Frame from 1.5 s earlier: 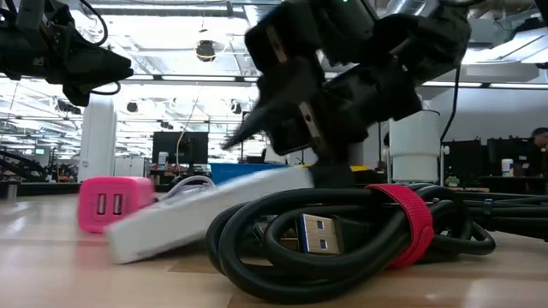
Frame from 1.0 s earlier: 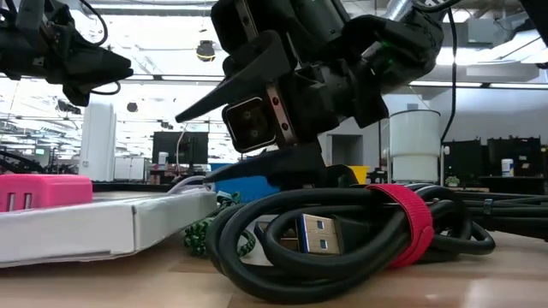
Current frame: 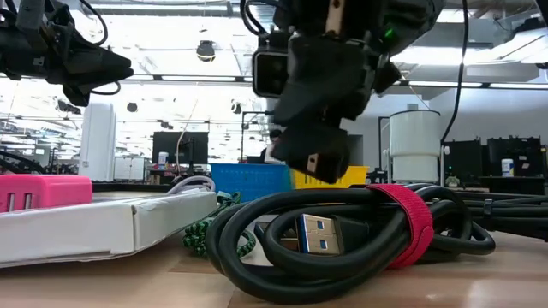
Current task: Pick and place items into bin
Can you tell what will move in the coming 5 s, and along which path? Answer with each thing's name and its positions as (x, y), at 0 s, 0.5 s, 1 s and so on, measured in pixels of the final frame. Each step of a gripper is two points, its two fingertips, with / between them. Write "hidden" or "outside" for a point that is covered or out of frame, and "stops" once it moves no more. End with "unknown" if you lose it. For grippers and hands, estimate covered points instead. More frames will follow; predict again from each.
robot's left gripper: (133, 72)/(131, 66) (133, 72)/(131, 66) (133, 72)/(131, 66) (133, 72)/(131, 66) (133, 72)/(131, 66) (135, 57)/(134, 49) (135, 67)/(128, 59) (100, 119)/(79, 110) (72, 147)/(35, 140) (15, 132)/outside outside
robot's right gripper: (281, 125)/(279, 155) (305, 154)/(309, 156) (318, 62)/(330, 60) (258, 64)/(268, 70) (259, 13)/(270, 28) (279, 29)/(289, 45) (272, 59)/(282, 69) (285, 82)/(293, 89) (299, 92)/(306, 97) (305, 95)/(310, 100) (306, 94)/(312, 99)

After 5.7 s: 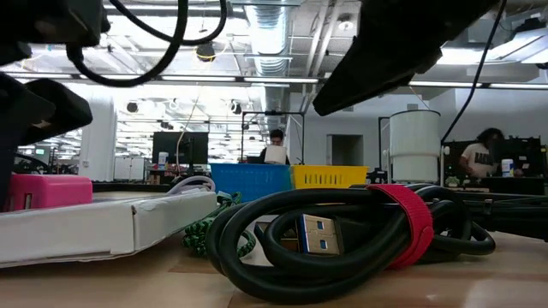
flat white cardboard box: (90, 228) (98, 228) (105, 229) (113, 230) (125, 230) (134, 230) (132, 231) (130, 232) (150, 230) (136, 232) (116, 233)
black USB cable with red strap: (347, 241) (347, 241) (347, 241) (347, 241) (367, 239) (383, 237) (386, 239) (389, 241) (389, 241) (391, 241) (396, 240)
green braided cable: (220, 228) (229, 228) (239, 227) (248, 226) (263, 224) (275, 222) (281, 222) (286, 222) (291, 222) (295, 222) (298, 222)
robot's left gripper: outside (4, 245)/outside (54, 239)/(24, 245) (94, 231)/(71, 236) (113, 227)/(95, 231) (113, 227)/(95, 231) (124, 224)/(109, 228) (128, 224)/(113, 227) (137, 221)/(123, 224) (138, 222)/(125, 226) (142, 220)/(130, 223)
robot's right gripper: (318, 108)/(318, 112) (340, 108)/(325, 110) (335, 109)/(319, 109) (347, 109)/(325, 116) (335, 223)/(311, 216) (300, 191)/(276, 184) (279, 182)/(256, 169) (256, 223)/(236, 206) (271, 233)/(250, 216) (242, 220)/(224, 202) (226, 203)/(213, 184)

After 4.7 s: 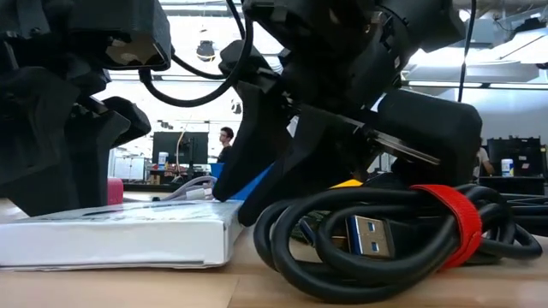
flat white cardboard box: (116, 234) (116, 232) (113, 233) (156, 212) (232, 193) (235, 213) (230, 209) (226, 206) (210, 207) (180, 214) (149, 221)
black USB cable with red strap: (392, 241) (399, 239) (396, 240) (386, 239) (375, 236) (376, 236) (377, 237) (378, 237) (375, 237) (366, 238) (357, 238)
green braided cable: (296, 222) (298, 222) (297, 222) (290, 221) (281, 219) (280, 219) (278, 220) (276, 220) (275, 221) hidden hidden
robot's left gripper: (140, 221)/(125, 224) (142, 220)/(133, 223) (143, 220)/(135, 223) (139, 222)/(130, 225) (163, 209)/(157, 210) (161, 210)/(154, 212) (160, 210)/(153, 211) (160, 210)/(153, 211) (161, 209)/(154, 211) (150, 215)/(142, 217) (146, 217)/(137, 218)
robot's right gripper: (229, 211)/(212, 192) (226, 201)/(213, 184) (223, 205)/(222, 203) (224, 169)/(224, 169) (241, 106)/(241, 106) (303, 172)/(301, 170) (313, 182)/(293, 167) (296, 211)/(273, 191) (286, 207)/(265, 185) (258, 188)/(238, 162) (245, 223)/(223, 194)

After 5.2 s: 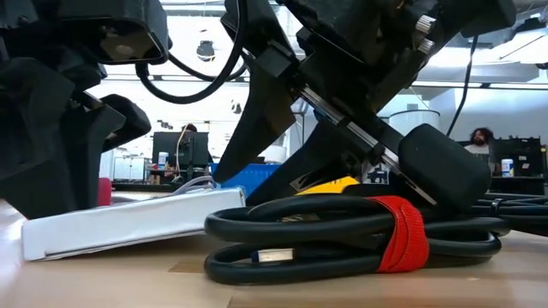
flat white cardboard box: (137, 223) (122, 229) (174, 201) (203, 206) (232, 212) (243, 214) (240, 205) (225, 196) (224, 202) (228, 203) (230, 204)
robot's left gripper: (144, 218)/(134, 220) (141, 220)/(132, 222) (157, 214)/(149, 216) (177, 201)/(171, 202) (181, 198)/(175, 198) (187, 199)/(182, 199) (184, 200)/(179, 201) (168, 211)/(164, 212) (173, 208)/(169, 210) (174, 207)/(167, 211) (156, 198)/(129, 211)
robot's right gripper: (236, 217)/(215, 190) (227, 210)/(226, 210) (253, 165)/(253, 165) (278, 131)/(278, 131) (312, 158)/(312, 158) (334, 183)/(316, 169) (321, 196)/(294, 174) (312, 216)/(286, 192) (301, 208)/(278, 184) stops

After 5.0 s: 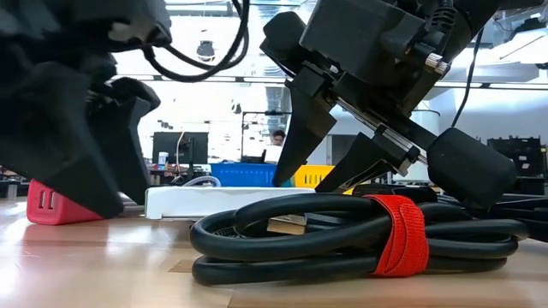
flat white cardboard box: (230, 204) (230, 204) (231, 204) (237, 200) (246, 195) (254, 189) (255, 172) (251, 147) (248, 122) (254, 105) (279, 99)
robot's left gripper: (156, 198)/(129, 211) (169, 211)/(147, 250) (177, 201)/(155, 242) (170, 212)/(143, 255) (193, 207)/(167, 251) (212, 202)/(192, 242) (212, 197)/(207, 210) (210, 176)/(209, 181) (216, 140)/(215, 144) (229, 115)/(229, 121) (229, 73)/(231, 95)
robot's right gripper: (301, 209)/(278, 185) (302, 209)/(280, 186) (299, 207)/(278, 185) (299, 207)/(278, 185) (297, 207)/(276, 184) (297, 207)/(276, 184) (295, 205)/(274, 182) (287, 168)/(270, 147) (289, 130)/(271, 109) (270, 96)/(265, 91) (295, 107)/(290, 102)

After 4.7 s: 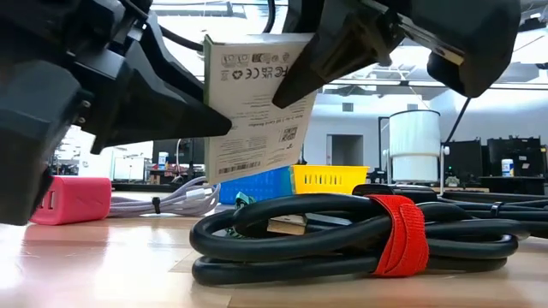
flat white cardboard box: (259, 106) (293, 95) (320, 62) (334, 77) (329, 117) (325, 129) (319, 154) (318, 161) (320, 165) (322, 167) hidden
robot's left gripper: (230, 113)/(230, 123) (225, 35)/(230, 62) (208, 4)/(215, 28) outside/(218, 17) outside/(223, 14) (217, 0)/(226, 16) (222, 5)/(232, 21) stops
robot's right gripper: (275, 101)/(271, 96) (305, 95)/(301, 91) (325, 52)/(323, 49) (342, 65)/(341, 63) (332, 110)/(331, 108) (328, 122)/(327, 120) (325, 151)/(324, 150) (319, 154)/(318, 151) (325, 161)/(319, 152) (325, 160)/(317, 148) (332, 139)/(321, 129)

